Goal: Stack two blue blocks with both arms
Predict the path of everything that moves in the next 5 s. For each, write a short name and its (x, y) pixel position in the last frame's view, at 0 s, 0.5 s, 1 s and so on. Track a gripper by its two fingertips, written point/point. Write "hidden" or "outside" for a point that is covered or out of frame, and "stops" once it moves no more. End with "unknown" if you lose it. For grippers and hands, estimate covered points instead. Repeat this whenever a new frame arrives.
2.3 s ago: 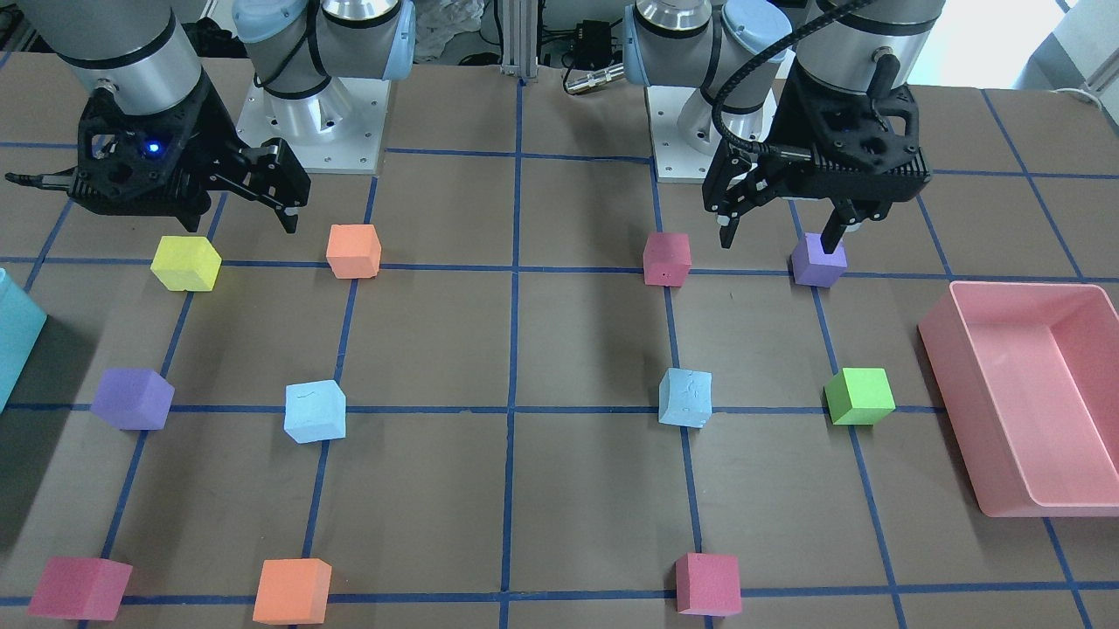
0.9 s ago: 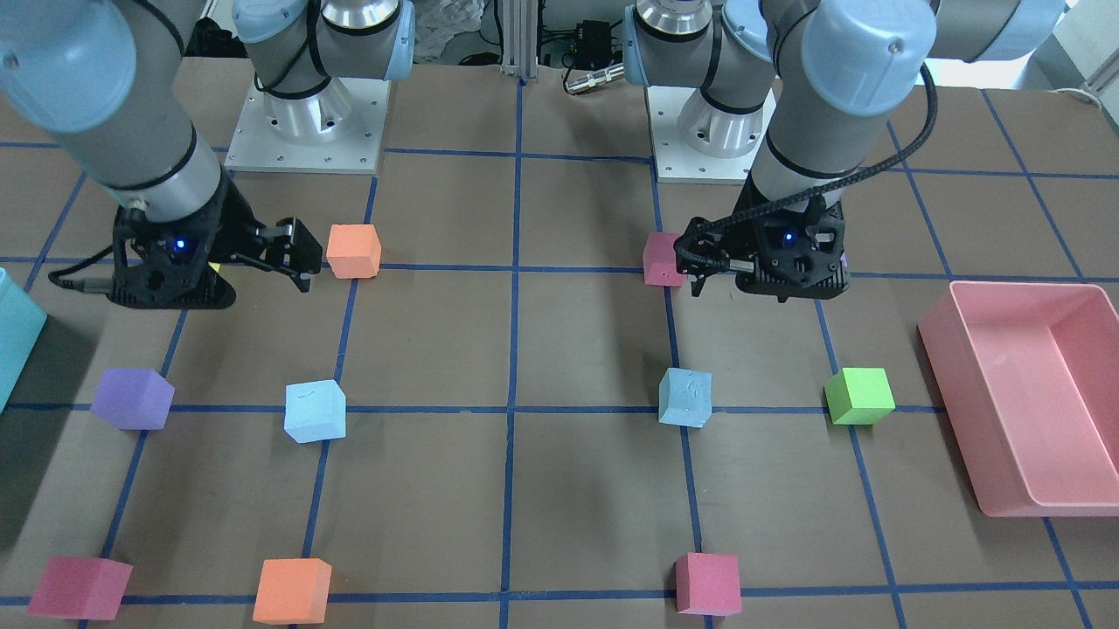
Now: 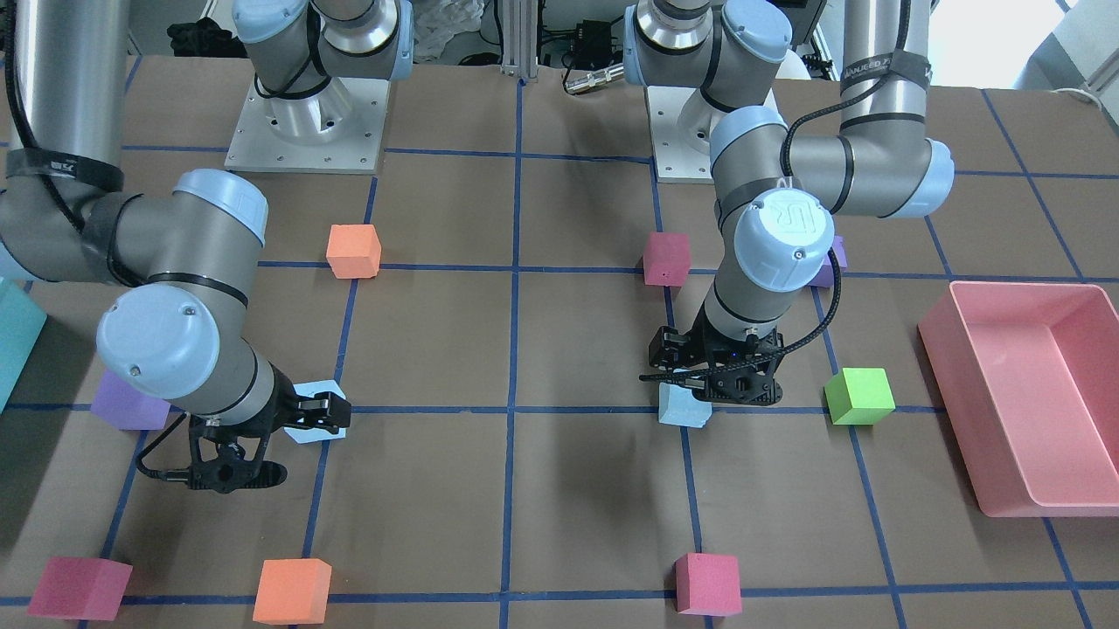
light blue block: (315, 411) (315, 411) (315, 411) (376, 424) (439, 438) (484, 446) (498, 443) (507, 440) stops
light blue block: (685, 397) (685, 397) (685, 397) (685, 397) (685, 397) (687, 400) (690, 407) (691, 414) (685, 417) (674, 417) (644, 413)
robot's left gripper: (734, 376)/(669, 372) (722, 393)/(660, 388) (710, 401)/(658, 397) (697, 403)/(661, 399) (698, 404)/(662, 400) (704, 409)/(667, 406) (710, 415)/(672, 412) (714, 423)/(674, 420) (717, 426)/(675, 423) (698, 424)/(656, 421) (664, 416)/(623, 415)
robot's right gripper: (334, 425)/(262, 427) (347, 413)/(280, 414) (339, 415)/(294, 416) (356, 424)/(317, 424) (453, 442)/(413, 440) (512, 446)/(473, 444) (521, 445)/(484, 443) (523, 445)/(486, 443) (530, 444)/(489, 441) (537, 443)/(470, 440) (453, 438)/(377, 434)

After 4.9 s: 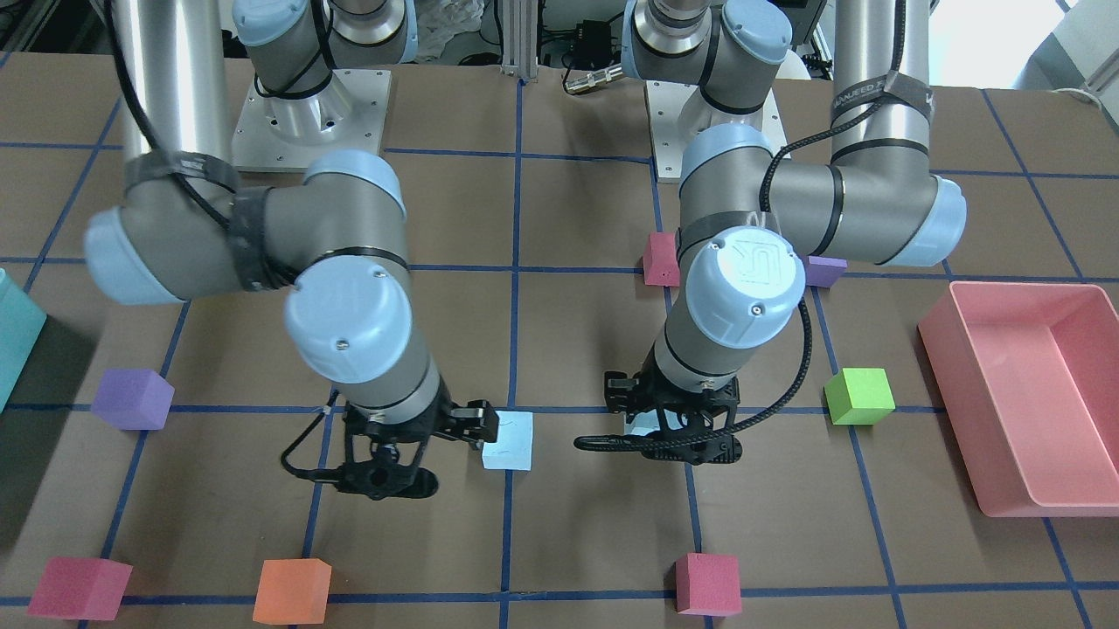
light blue block: (652, 412) (602, 415) (552, 418) (507, 421) stops
robot's left gripper: (675, 418)/(633, 416) (606, 410)/(564, 411) (553, 426)/(512, 425) (530, 430)/(489, 430) (527, 429)/(486, 429) (529, 428)/(490, 429) (530, 428)/(486, 430) (540, 415)/(474, 419) (628, 383)/(550, 380) (760, 288)/(675, 270) (788, 229)/(699, 211)
robot's right gripper: (476, 440)/(402, 435) (359, 379)/(274, 375) (305, 288)/(216, 283) (312, 250)/(226, 246) (301, 231)/(212, 227) (292, 225)/(201, 219) stops

